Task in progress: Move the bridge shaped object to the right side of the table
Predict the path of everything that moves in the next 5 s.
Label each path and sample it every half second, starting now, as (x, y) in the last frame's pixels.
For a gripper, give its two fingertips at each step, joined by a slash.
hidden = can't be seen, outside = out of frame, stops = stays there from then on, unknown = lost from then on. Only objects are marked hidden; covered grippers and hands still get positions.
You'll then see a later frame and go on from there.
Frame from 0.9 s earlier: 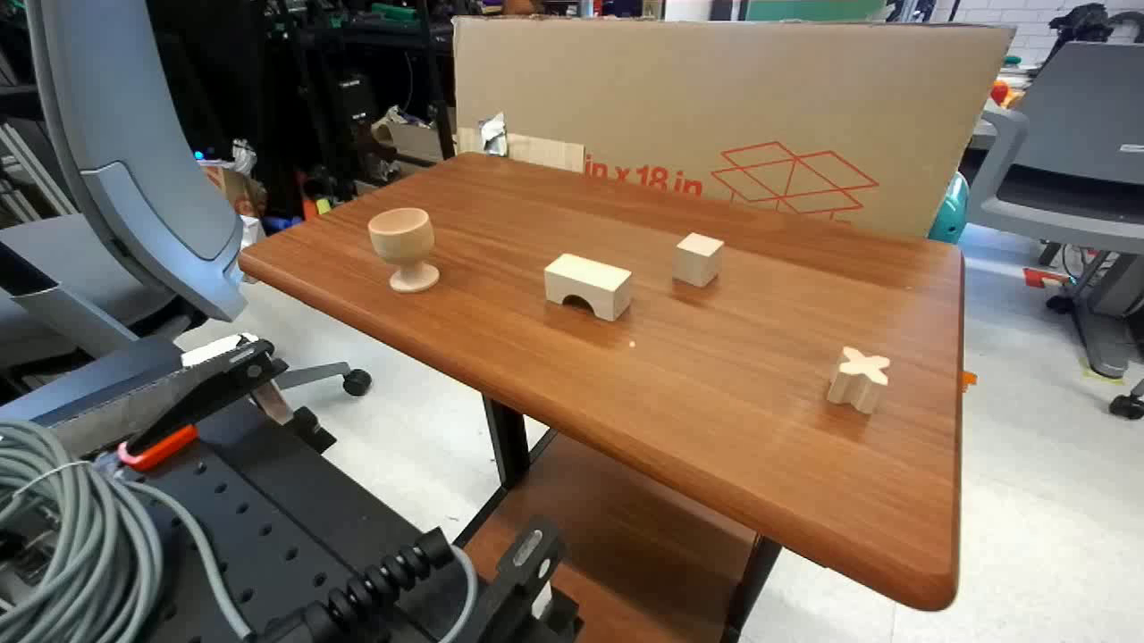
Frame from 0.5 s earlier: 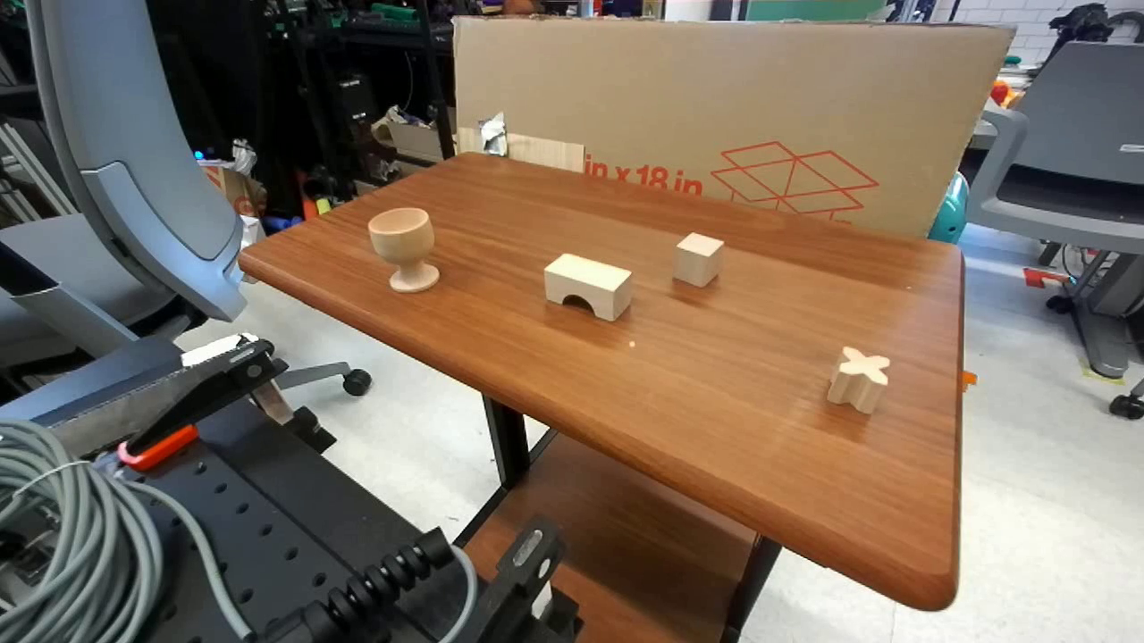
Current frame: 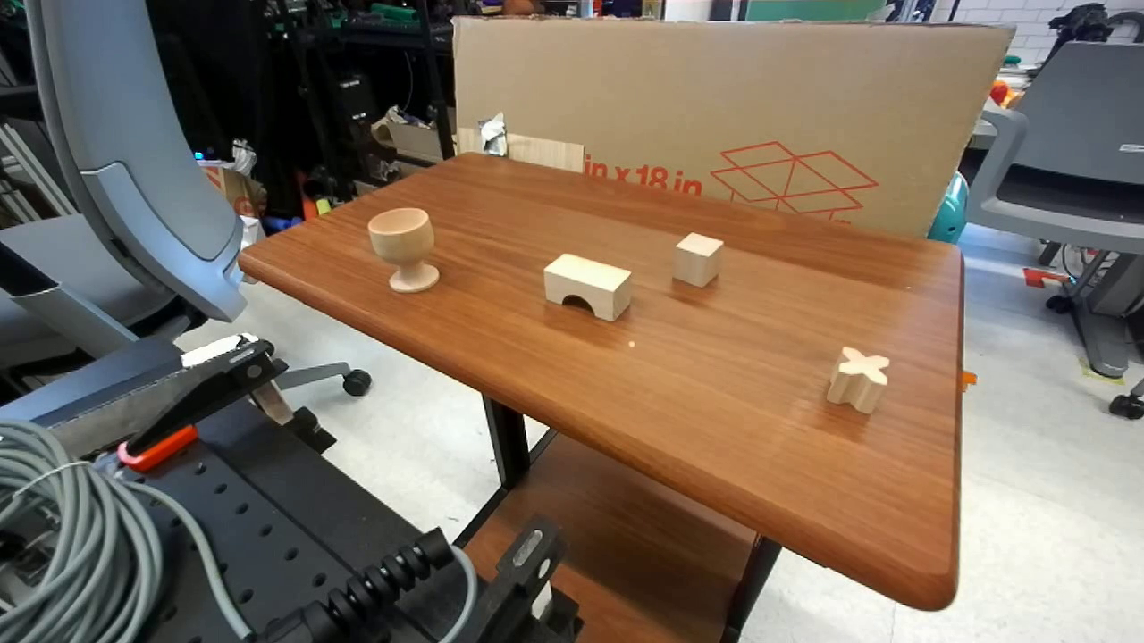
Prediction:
wooden bridge block: (588, 286) (588, 286) (588, 286) (588, 286) (588, 286) (588, 286) (588, 286) (588, 286) (589, 284) (626, 266) (728, 217)
gripper: outside outside outside (620, 145)/(485, 123) (620, 246)/(500, 214) (637, 287)/(524, 257) (630, 301)/(523, 272) (635, 300)/(530, 275) (620, 303)/(546, 287) (651, 258)/(573, 244) (819, 67)/(718, 68)

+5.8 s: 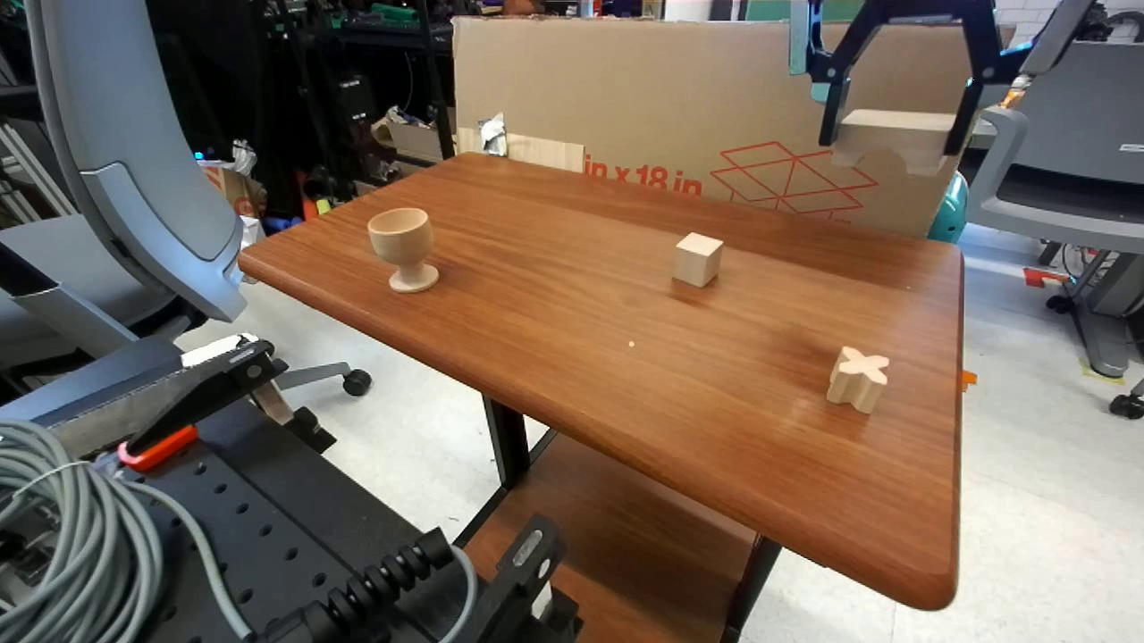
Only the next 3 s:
wooden bridge block: (892, 139) (886, 204) (873, 238) (864, 263) (858, 284) stops
gripper: (946, 156)/(835, 148) (935, 221)/(832, 207) (919, 257)/(821, 239) (906, 285)/(811, 264) (916, 296)/(797, 267) (922, 162)/(778, 143) outside

